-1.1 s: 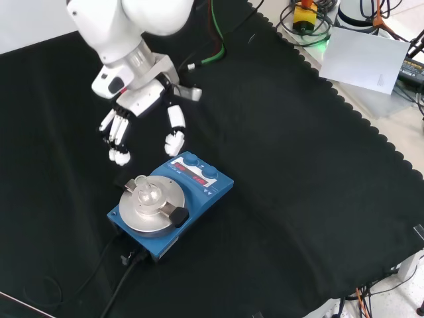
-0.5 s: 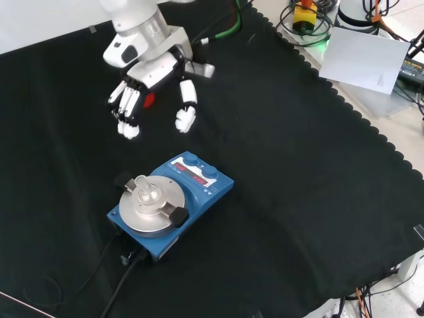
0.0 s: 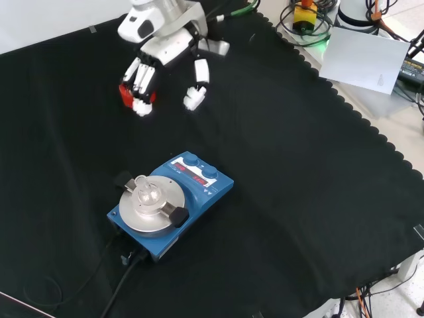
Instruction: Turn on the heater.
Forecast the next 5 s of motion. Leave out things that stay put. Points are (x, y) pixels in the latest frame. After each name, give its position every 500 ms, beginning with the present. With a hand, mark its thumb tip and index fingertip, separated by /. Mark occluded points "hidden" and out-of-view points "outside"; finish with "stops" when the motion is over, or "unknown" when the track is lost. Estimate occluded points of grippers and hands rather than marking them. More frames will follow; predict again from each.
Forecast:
white robot hand: (189, 107)/(144, 113) (204, 92)/(166, 104) (219, 85)/(182, 104) (219, 88)/(194, 114) (222, 96)/(200, 129) (223, 104)/(202, 138) (224, 112)/(204, 147) (224, 115)/(205, 150) (225, 119)/(207, 154) (229, 123)/(212, 159) (229, 126)/(212, 162)

